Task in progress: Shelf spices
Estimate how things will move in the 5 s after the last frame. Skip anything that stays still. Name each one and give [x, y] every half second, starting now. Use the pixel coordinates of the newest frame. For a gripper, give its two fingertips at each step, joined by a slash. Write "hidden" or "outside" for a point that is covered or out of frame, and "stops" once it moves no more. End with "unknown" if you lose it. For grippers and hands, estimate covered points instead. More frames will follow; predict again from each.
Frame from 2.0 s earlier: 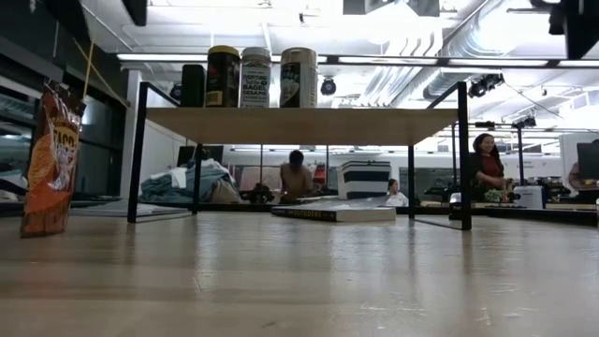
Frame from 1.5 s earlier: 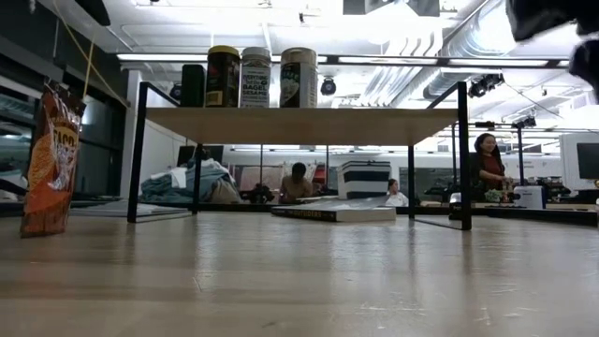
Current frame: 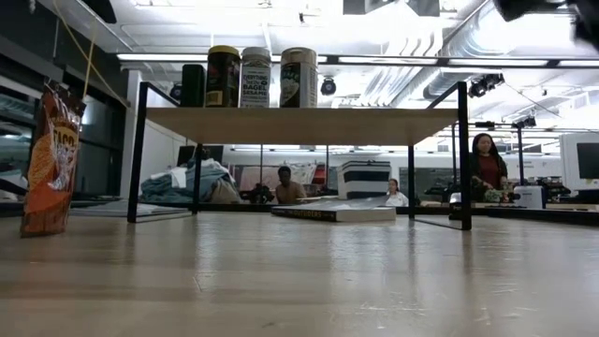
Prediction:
orange taco seasoning packet: [52, 160] [52, 160] [52, 160] [52, 160] [52, 160] [52, 160] [60, 161] [160, 81] [287, 2] [369, 3] [376, 7]
small clear spice jar: hidden hidden [362, 101] [347, 101] [332, 101] stops
robot's left gripper: [115, 25]/outside [127, 13]/outside [126, 12]/outside [127, 12]/outside [85, 29]/outside [38, 103]/[113, 92] [28, 143]/[93, 142] [135, 93]/[136, 93] outside outside outside
robot's right gripper: outside [395, 35]/[405, 45] [356, 97]/[364, 100] [336, 96]/[345, 102] [363, 67]/[371, 75] [369, 33]/[380, 44] [369, 33]/[380, 44] [389, 15]/[395, 31] outside outside outside

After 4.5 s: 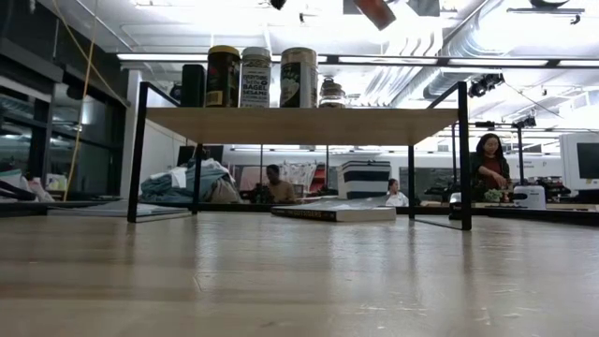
orange taco seasoning packet: [369, 3] [376, 7] [371, 4] [366, 2] [370, 0] hidden hidden hidden hidden [379, 72] [369, 75]
robot's right gripper: outside outside outside outside outside outside outside outside [386, 34]/[388, 35] [374, 69]/[376, 69] [364, 74]/[366, 75]

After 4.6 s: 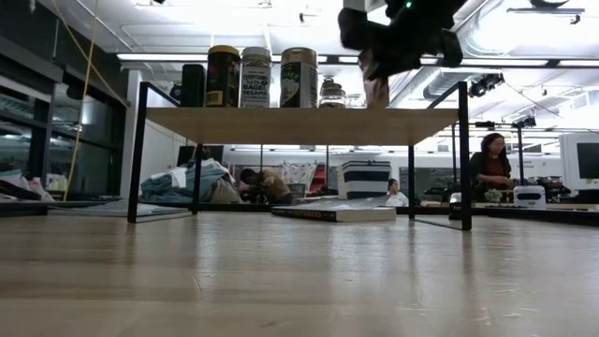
robot's left gripper: outside outside outside outside outside outside outside [181, 48]/[181, 48] [165, 68]/[165, 68] [163, 79]/[163, 79] [166, 65]/[166, 65]
robot's right gripper: [371, 73]/[373, 74] [362, 82]/[364, 82] [355, 84]/[370, 84] [343, 74]/[370, 69] [342, 41]/[367, 30] outside outside outside [420, 32]/[420, 32] [414, 63]/[414, 63] [442, 58]/[442, 58]

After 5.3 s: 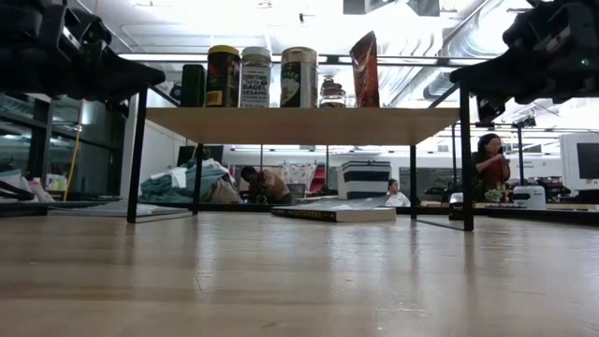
robot's right gripper: [450, 86]/[450, 86] [448, 65]/[448, 65] [461, 79]/[461, 79] [474, 77]/[474, 77] [473, 82]/[473, 82] stops

